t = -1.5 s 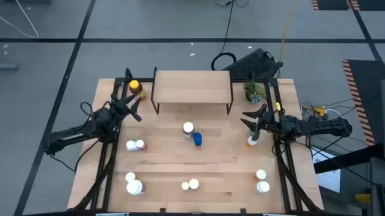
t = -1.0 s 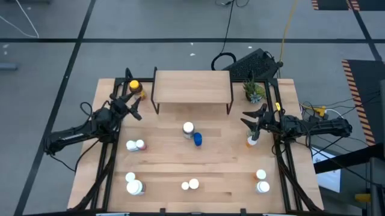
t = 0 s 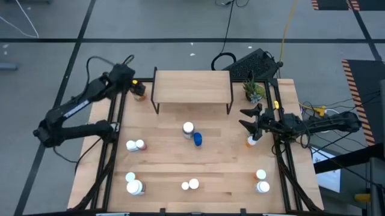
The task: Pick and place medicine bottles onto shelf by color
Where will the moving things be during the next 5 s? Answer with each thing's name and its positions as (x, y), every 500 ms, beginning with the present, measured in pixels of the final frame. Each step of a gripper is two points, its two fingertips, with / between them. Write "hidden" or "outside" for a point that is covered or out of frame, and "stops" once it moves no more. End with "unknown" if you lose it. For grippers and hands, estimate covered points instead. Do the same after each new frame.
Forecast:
brown bottle with yellow cap: (137, 90) (137, 90) (137, 90) (137, 90) (137, 90) (137, 90) (139, 84) (143, 68) (162, 65) (162, 67) (163, 68)
robot's left gripper: (130, 77)/(141, 83) (129, 79)/(140, 84) (129, 80)/(140, 84) (130, 81)/(139, 85) (130, 82)/(139, 86) (131, 82)/(139, 86) (128, 80)/(136, 83) (132, 59)/(140, 64) (155, 54)/(162, 61) (159, 58)/(164, 64) (158, 56)/(166, 65)
robot's right gripper: (238, 121)/(239, 112) (226, 124)/(227, 114) (224, 127)/(223, 117) stops

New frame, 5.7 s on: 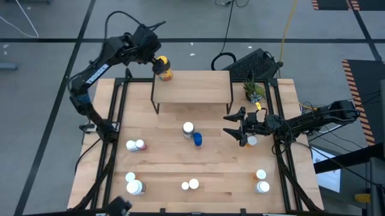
green-labelled bottle with white cap: (188, 130) (188, 130) (188, 130) (188, 130) (188, 130) (188, 130) (188, 130) (187, 133) (187, 133) (187, 133) (189, 139)
robot's left gripper: (151, 53)/(161, 63) (145, 83)/(155, 94) (170, 114)/(175, 127) (190, 121)/(192, 136) (193, 120)/(195, 133) (189, 121)/(192, 132) (189, 122)/(191, 130) (189, 126)/(190, 133) (189, 123)/(192, 135) (189, 125)/(191, 133) (193, 135)/(190, 145)
robot's right gripper: (223, 128)/(223, 118) (224, 135)/(222, 124) (226, 139)/(223, 127) (226, 139)/(223, 127) (225, 139)/(223, 127) (225, 139)/(223, 127) (225, 139)/(223, 127) (225, 139)/(223, 127) (225, 139)/(223, 127) (225, 139)/(223, 127) (219, 142)/(217, 130)

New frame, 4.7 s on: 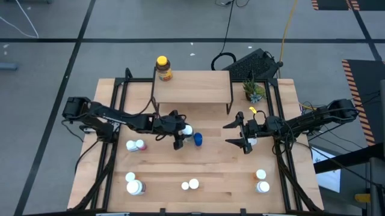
green-labelled bottle with white cap: (187, 133) (191, 143) (192, 148) (192, 146) (192, 135) (196, 126) (198, 127) (198, 134) (197, 140) (196, 140) (196, 135)
robot's left gripper: (190, 127)/(191, 136) (193, 138)/(190, 148) (194, 142)/(189, 153) (194, 139)/(190, 150) (193, 122)/(194, 138) (195, 117)/(199, 130) (195, 116)/(199, 127) (196, 118)/(199, 130) (198, 134)/(195, 147) (197, 136)/(193, 150) (196, 122)/(197, 139)
robot's right gripper: (225, 140)/(223, 128) (213, 144)/(210, 131) (198, 156)/(193, 142) (194, 155)/(190, 144) (191, 140)/(194, 128) (196, 128)/(203, 118) (196, 128)/(203, 117) (195, 134)/(202, 120) (200, 151)/(196, 137) (199, 154)/(195, 143) (194, 141)/(195, 129)

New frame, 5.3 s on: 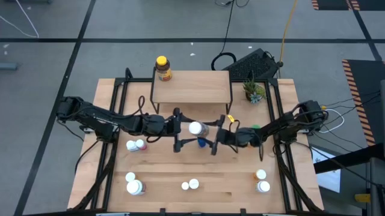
green-labelled bottle with white cap: (199, 129) (202, 126) (202, 125) (202, 124) (201, 124) (196, 119) (173, 96) (163, 84) stops
robot's left gripper: (196, 122)/(197, 139) (198, 115)/(200, 132) (199, 116)/(200, 131) (201, 115)/(202, 128) (200, 117)/(202, 127) (190, 110)/(192, 120) (165, 83)/(169, 93) (161, 74)/(166, 82) (161, 73)/(167, 81) (154, 71)/(164, 83) (131, 85)/(144, 95)
robot's right gripper: (198, 135)/(201, 123) (200, 131)/(204, 120) (200, 130)/(204, 119) (200, 129)/(204, 118) (199, 130)/(204, 119) (200, 134)/(205, 119) (202, 131)/(207, 116) (202, 131)/(207, 116) (202, 130)/(208, 115) (202, 132)/(207, 117) (202, 141)/(204, 125)

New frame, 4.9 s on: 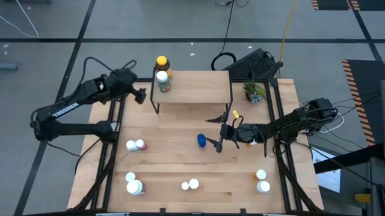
large white bottle with purple label: (136, 187) (136, 187) (136, 187) (136, 187) (136, 187) (136, 187) (136, 187) (136, 187) (136, 187) (144, 185) (171, 179)
robot's left gripper: (133, 79)/(146, 89) (131, 113)/(142, 124) (140, 133)/(148, 146) (149, 136)/(154, 147) (136, 163)/(139, 168) (129, 183)/(131, 189) (132, 175)/(136, 186) (131, 177)/(137, 192) (133, 180)/(136, 190) (144, 178)/(143, 190) (170, 174)/(163, 183)
robot's right gripper: (202, 137)/(205, 122) (202, 142)/(204, 126) (202, 142)/(203, 127) (202, 143)/(203, 127) (202, 147)/(203, 131) (206, 152)/(208, 136) (203, 149)/(207, 135) (200, 153)/(204, 137) (200, 156)/(202, 140) (196, 168)/(195, 151) (190, 176)/(187, 159)

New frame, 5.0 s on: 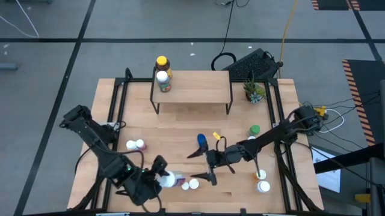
large white bottle with purple label: (171, 179) (180, 172) (181, 170) (183, 165) (185, 160) (185, 160) (180, 147) (173, 126) (166, 105) (162, 94) (162, 91)
robot's left gripper: (170, 174)/(163, 183) (178, 167)/(171, 176) (178, 164)/(172, 175) (177, 152)/(176, 170) (180, 154)/(183, 170) (186, 152)/(188, 168) (185, 153)/(187, 166) (176, 126)/(179, 138) (166, 94)/(171, 103) (161, 82)/(168, 90) (162, 81)/(169, 90)
robot's right gripper: (190, 176)/(187, 159) (183, 181)/(179, 164) (181, 174)/(179, 163) (179, 165)/(181, 153) (185, 164)/(187, 152) (185, 164)/(186, 151) (184, 163)/(186, 150) (187, 148)/(195, 133) stops

